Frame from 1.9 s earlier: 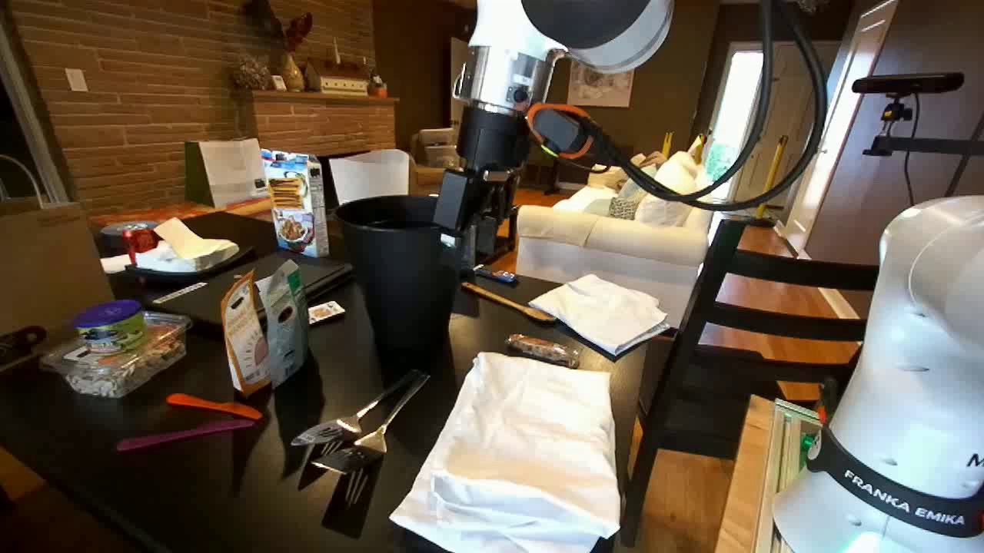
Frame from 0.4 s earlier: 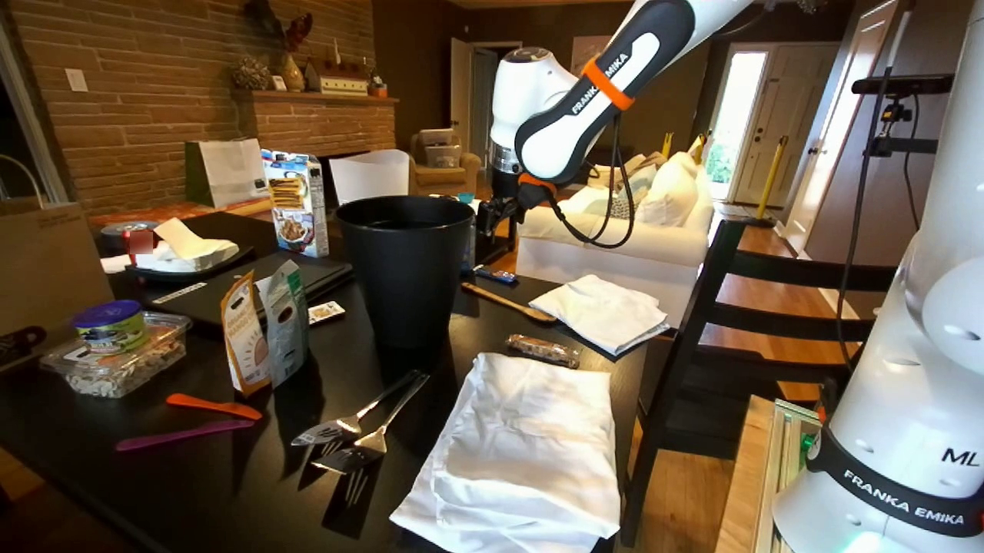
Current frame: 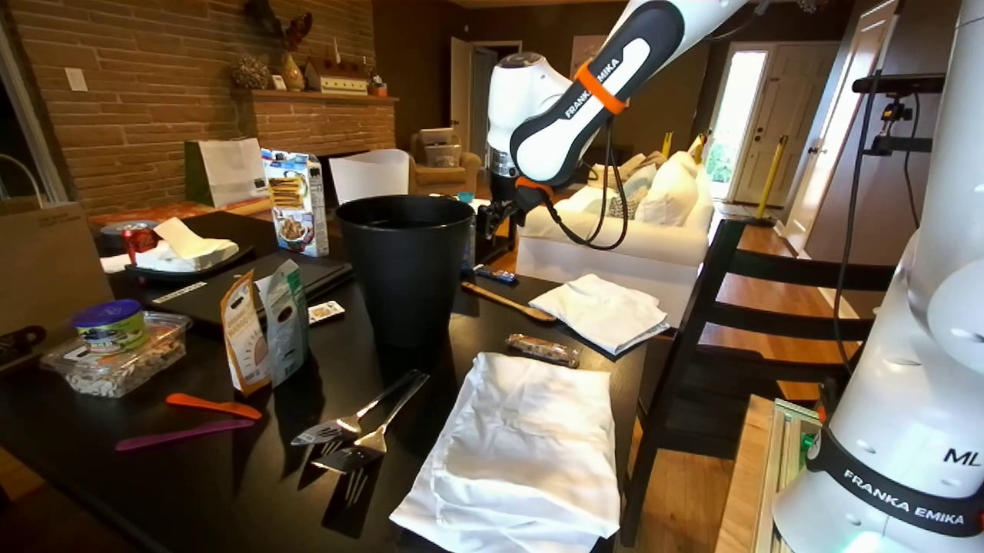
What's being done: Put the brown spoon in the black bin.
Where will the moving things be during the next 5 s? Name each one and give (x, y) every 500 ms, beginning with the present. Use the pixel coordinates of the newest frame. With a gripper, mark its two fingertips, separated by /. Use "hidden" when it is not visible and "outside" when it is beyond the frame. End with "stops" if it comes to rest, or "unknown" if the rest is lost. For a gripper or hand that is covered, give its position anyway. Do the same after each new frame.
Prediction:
gripper: (519, 225)/(491, 243) (545, 249)/(516, 266) (537, 268)/(509, 276) (534, 283)/(508, 290) (530, 297)/(506, 304) (521, 302)/(510, 305) (516, 303)/(514, 303) (520, 295)/(506, 301) (525, 293)/(503, 303) (524, 298)/(506, 307) (520, 302)/(514, 306)

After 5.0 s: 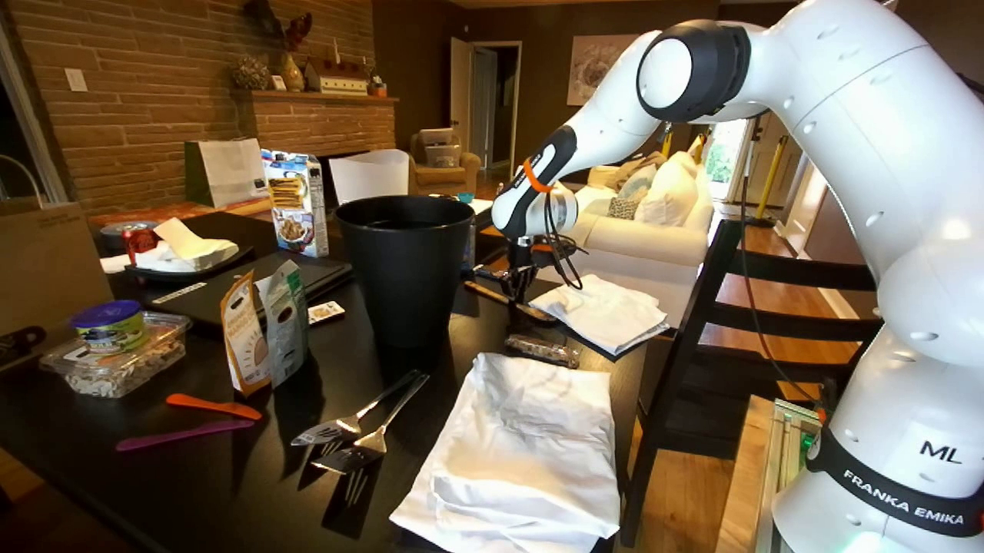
brown wooden spoon: (512, 303) (512, 303) (507, 271) (504, 241) (498, 215) (474, 182) (460, 161) (457, 160) (447, 169) (431, 184) (434, 189)
gripper: (520, 302)/(514, 306) (518, 303)/(515, 305) (505, 278)/(502, 281) (500, 241)/(498, 244) (493, 210)/(491, 214) (473, 170)/(473, 175) (471, 158)/(472, 164) (471, 158)/(472, 163) (455, 163)/(459, 168) (438, 172)/(444, 177) (432, 180)/(439, 184)

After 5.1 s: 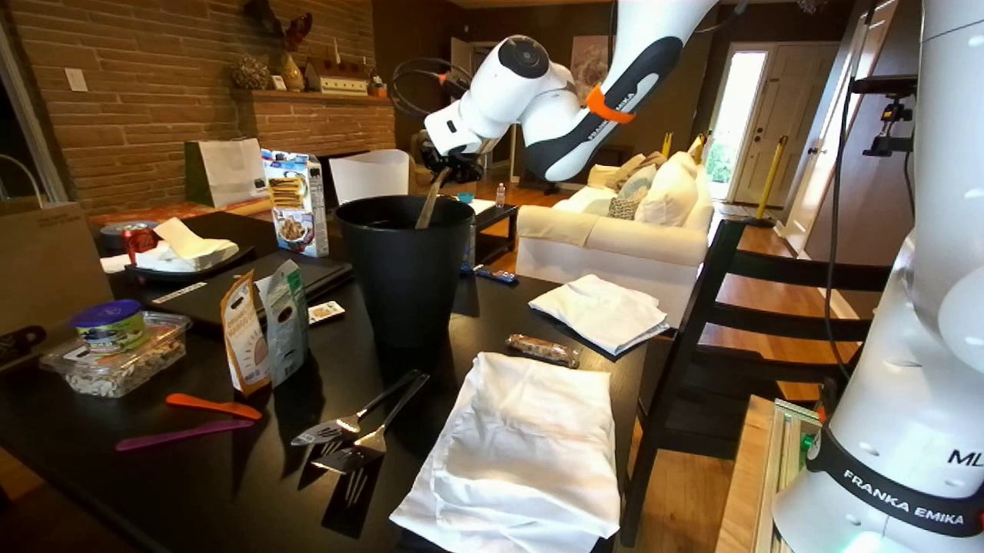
brown wooden spoon: (435, 189) (434, 199) (427, 229) hidden hidden hidden hidden hidden (424, 272) stops
gripper: (433, 180)/(439, 183) (432, 178)/(439, 180) (428, 200)/(435, 202) (429, 221)/(435, 223) (422, 226)/(428, 229) (419, 226)/(427, 228) (413, 221)/(432, 228) (404, 213)/(440, 227) (396, 183)/(431, 204) (414, 163)/(442, 190) (424, 152)/(444, 180)

